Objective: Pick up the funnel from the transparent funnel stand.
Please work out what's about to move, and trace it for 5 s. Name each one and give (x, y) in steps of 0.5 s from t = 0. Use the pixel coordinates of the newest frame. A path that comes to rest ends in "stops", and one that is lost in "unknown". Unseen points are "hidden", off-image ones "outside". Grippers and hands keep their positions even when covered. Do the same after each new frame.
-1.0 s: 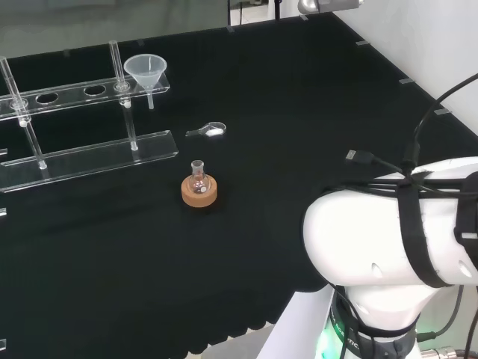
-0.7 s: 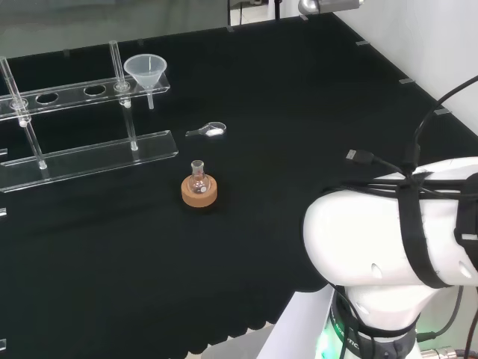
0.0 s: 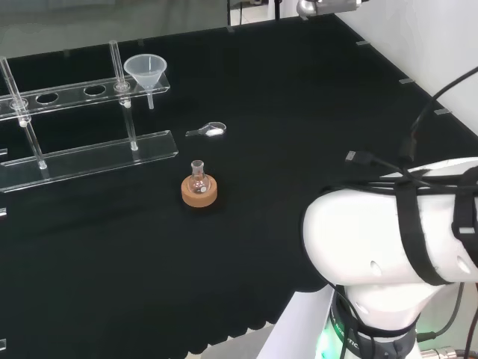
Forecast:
robot's hand: outside outside outside outside outside (161, 20) (145, 37) (133, 50) (130, 55) (133, 63) (134, 65)

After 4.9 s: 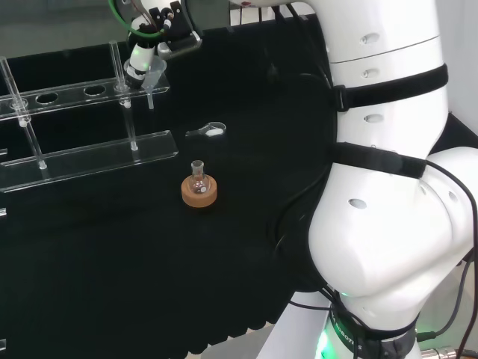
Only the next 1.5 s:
robot's hand: (134, 64) (136, 67) (143, 72) (155, 71)

